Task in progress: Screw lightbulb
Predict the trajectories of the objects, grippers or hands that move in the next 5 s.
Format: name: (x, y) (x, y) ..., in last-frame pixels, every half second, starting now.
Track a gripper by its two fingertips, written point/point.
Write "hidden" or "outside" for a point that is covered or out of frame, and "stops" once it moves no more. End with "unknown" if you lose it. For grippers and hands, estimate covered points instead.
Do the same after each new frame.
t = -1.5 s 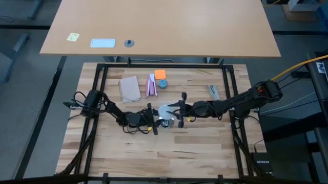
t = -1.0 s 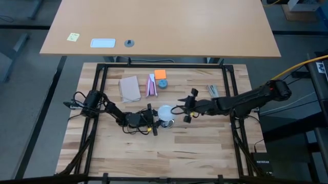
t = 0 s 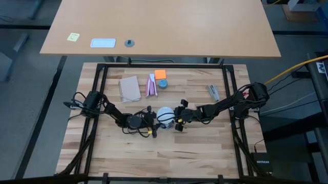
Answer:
robot's right gripper: (170, 117)/(171, 112) (170, 117)/(171, 112) (174, 111)/(175, 107) (176, 99)/(178, 95) (168, 107)/(169, 102) (168, 109)/(169, 104) (168, 109)/(169, 104) (168, 109)/(169, 104) stops

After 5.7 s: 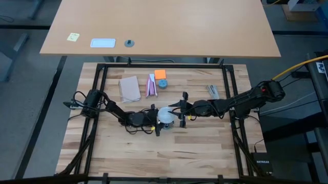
robot's right gripper: (168, 112)/(169, 106) (168, 111)/(169, 106) (168, 111)/(169, 106) (168, 111)/(169, 106) (168, 111)/(169, 106) (168, 110)/(169, 105) (169, 110)/(170, 105) (176, 105)/(177, 100) (175, 114)/(176, 109) (172, 119)/(173, 115) (171, 129)/(172, 125)

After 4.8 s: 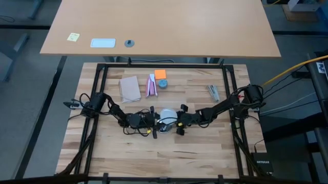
robot's right gripper: (171, 124)/(172, 120) (171, 128)/(172, 124) (179, 111)/(181, 107) (176, 110)/(178, 106) (174, 112)/(176, 107) (172, 116)/(174, 111) (172, 114)/(174, 109) (173, 108)/(175, 103) (164, 114)/(166, 109) stops

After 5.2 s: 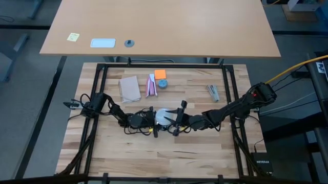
robot's left gripper: (168, 116)/(169, 122) (167, 116)/(169, 124) (166, 115)/(168, 123) (154, 111)/(156, 118) (158, 114)/(160, 121) (162, 113)/(164, 121) (163, 114)/(165, 122) (163, 113)/(165, 121) (163, 113)/(165, 120) (164, 115)/(166, 122) (164, 115)/(166, 123)

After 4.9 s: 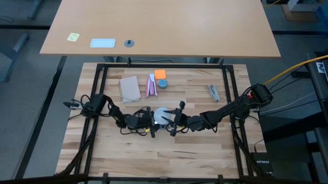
robot's right gripper: (162, 116)/(164, 111) (162, 116)/(164, 111) (162, 116)/(164, 111) (162, 116)/(164, 111) (163, 113)/(165, 108) (173, 111)/(175, 106) (168, 121)/(169, 117) (168, 124)/(169, 120) (166, 131)/(167, 127) (166, 124)/(168, 120) (171, 121)/(171, 121)

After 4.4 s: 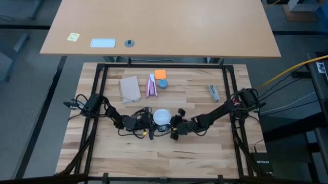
black power cord: (143, 115) (143, 115) (143, 115) (144, 114) (145, 112) (147, 109) stops
robot's right gripper: (166, 124)/(168, 120) (171, 121)/(171, 121) (173, 114)/(173, 113) (169, 118)/(169, 117) (168, 124)/(168, 124) (166, 134)/(166, 134) (168, 125)/(168, 125) (171, 114)/(171, 114) (167, 114)/(167, 114) (164, 119)/(164, 119) (167, 116)/(167, 116)

